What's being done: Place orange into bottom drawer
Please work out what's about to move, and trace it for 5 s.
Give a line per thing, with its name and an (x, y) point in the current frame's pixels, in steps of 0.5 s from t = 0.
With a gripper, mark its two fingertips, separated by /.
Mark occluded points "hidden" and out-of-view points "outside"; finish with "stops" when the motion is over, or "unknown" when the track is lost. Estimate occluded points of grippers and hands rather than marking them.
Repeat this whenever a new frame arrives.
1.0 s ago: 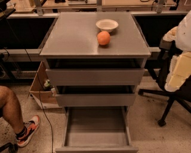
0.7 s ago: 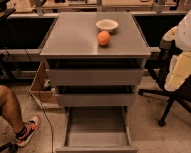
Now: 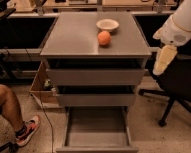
orange: (104, 38) (104, 38) (104, 38) (104, 38) (104, 38) (104, 38) (104, 38) (104, 38) (104, 38) (105, 37) (103, 45)
robot gripper: (157, 74)/(155, 71) (150, 65)/(148, 63) (150, 62)/(148, 59) (134, 51)/(133, 48) (109, 35)/(110, 32) (105, 35)/(105, 32) (101, 40)/(102, 35) (98, 43)/(100, 38) (94, 39)/(98, 34) (97, 41)/(100, 33) (97, 51)/(100, 40)

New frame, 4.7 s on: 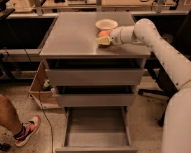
orange: (105, 37) (103, 49) (101, 61) (98, 79) (102, 94) (108, 108) (113, 116) (112, 117) (105, 123) (97, 129) (95, 128)
robot gripper: (98, 41)/(101, 33) (97, 56)/(99, 44) (96, 70)/(97, 55) (95, 87)/(95, 72) (99, 101)/(99, 88) (105, 115)/(106, 102) (110, 123)/(112, 111) (109, 123)/(110, 112) (101, 129)/(103, 118) (94, 135)/(95, 123) (92, 134)/(94, 123)

